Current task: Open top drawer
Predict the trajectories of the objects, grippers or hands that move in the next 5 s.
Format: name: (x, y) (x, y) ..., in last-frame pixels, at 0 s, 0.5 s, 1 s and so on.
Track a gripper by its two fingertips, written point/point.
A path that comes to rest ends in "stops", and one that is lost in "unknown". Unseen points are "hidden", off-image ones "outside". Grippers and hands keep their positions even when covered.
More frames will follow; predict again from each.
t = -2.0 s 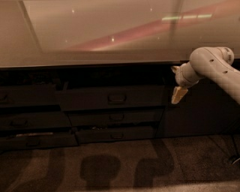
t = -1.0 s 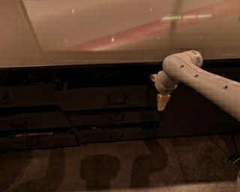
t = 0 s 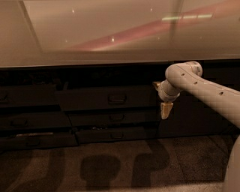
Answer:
robot gripper: (153, 83)/(164, 118) (154, 84)/(161, 113) (154, 86)/(157, 104) (154, 86)/(157, 101) (154, 87)/(157, 100) (154, 87)/(157, 101) (155, 88)/(158, 102) (155, 89)/(158, 103) (155, 90)/(158, 104) stops

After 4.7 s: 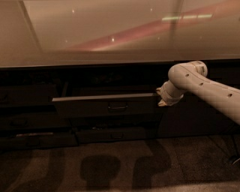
dark drawer with metal handle: (117, 96) (117, 96) (117, 97) (117, 98) (117, 99) (117, 99) (117, 100) (117, 102) stops
green chip bag: (106, 78) (106, 78) (106, 79) (106, 80) (106, 81) (106, 81) (106, 82) (106, 84) stops
robot gripper: (155, 91)/(159, 105) (155, 92)/(159, 106) (156, 93)/(159, 107) (157, 95)/(161, 108) (157, 96)/(161, 109) (157, 96)/(161, 109) (159, 96)/(163, 109) (159, 87)/(167, 111) (157, 75)/(170, 113) (157, 74)/(169, 111) (159, 84)/(165, 101)

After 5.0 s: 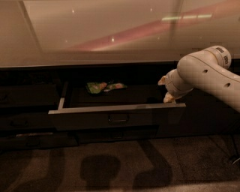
dark drawer with metal handle: (117, 102) (117, 102) (117, 102) (117, 102) (117, 103) (117, 105) (118, 107) (118, 112) (119, 117) (119, 122) (119, 123)
green chip bag: (106, 85) (106, 85) (106, 85) (106, 85) (105, 86) (105, 88) (105, 90) (105, 95) (105, 101) (105, 106) (105, 108)
robot gripper: (159, 84)/(165, 101) (160, 89)/(163, 96) (161, 95)/(162, 98) (160, 98)/(161, 102) (159, 100)/(161, 103) (159, 103)/(160, 106) (159, 107)/(160, 109) (161, 114)/(162, 117) (163, 121)/(164, 125) (164, 127)/(165, 131) (164, 128)/(166, 132)

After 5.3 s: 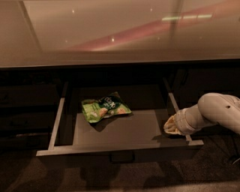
dark drawer with metal handle: (119, 123) (119, 124) (120, 124) (120, 125) (120, 125) (120, 125) (120, 125) (120, 125) (120, 126) (120, 127) (120, 131)
green chip bag: (105, 108) (105, 108) (105, 108) (106, 109) (106, 109) (106, 109) (106, 109) (106, 109) (106, 110) (106, 112) (105, 116)
robot gripper: (164, 128)/(166, 132) (164, 124)/(167, 134) (163, 112)/(170, 140) (163, 122)/(167, 138) (164, 128)/(166, 132) (164, 128)/(166, 132) (164, 128)/(166, 132) (164, 127)/(165, 131) (163, 121)/(167, 137) (161, 117)/(170, 146) (162, 118)/(170, 151)

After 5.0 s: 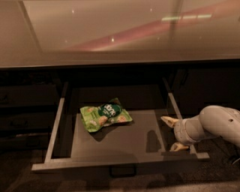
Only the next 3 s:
dark drawer with metal handle: (120, 131) (120, 135) stops
green chip bag: (105, 116) (105, 120) stops
robot gripper: (162, 118)/(170, 151) (161, 122)/(174, 160) (160, 126)/(174, 160) (162, 136)/(172, 159) (164, 143)/(171, 159) (164, 142)/(169, 155) (164, 138)/(165, 142)

